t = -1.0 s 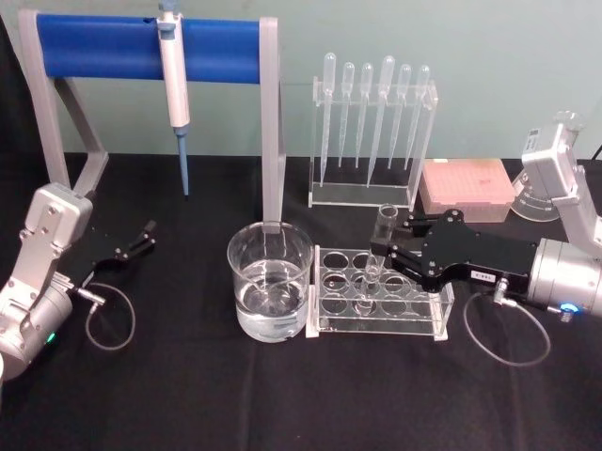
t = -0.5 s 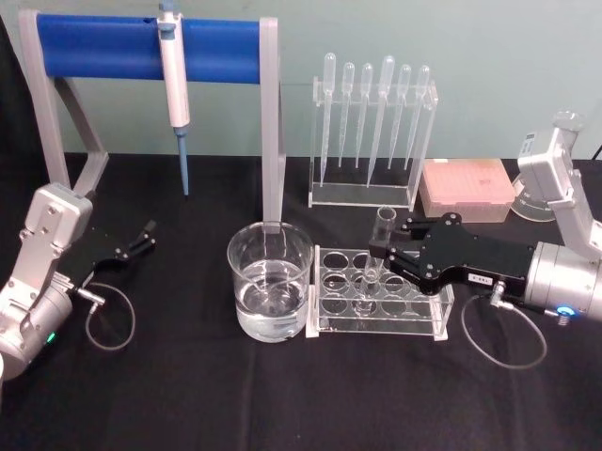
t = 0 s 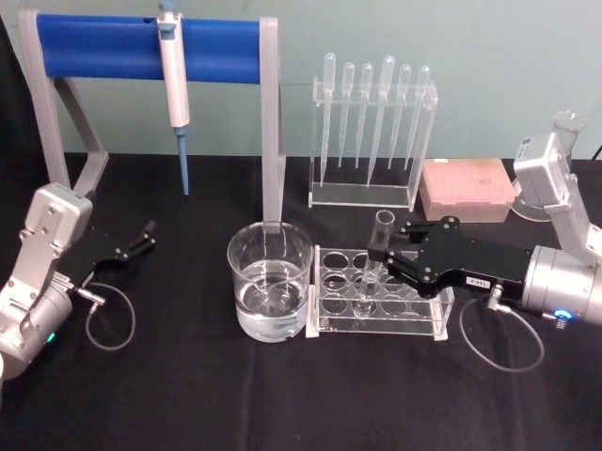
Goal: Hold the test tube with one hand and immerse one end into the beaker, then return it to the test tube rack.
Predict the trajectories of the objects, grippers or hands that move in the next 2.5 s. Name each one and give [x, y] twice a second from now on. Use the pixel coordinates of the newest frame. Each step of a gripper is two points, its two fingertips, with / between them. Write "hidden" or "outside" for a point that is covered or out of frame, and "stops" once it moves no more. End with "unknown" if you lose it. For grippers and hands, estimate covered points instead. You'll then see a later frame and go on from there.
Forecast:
robot's right gripper: [374, 254]/[380, 241] [374, 255]/[380, 242] [366, 263]/[383, 232] [384, 196]/[422, 156] [449, 139]/[508, 128] [446, 178]/[505, 169]

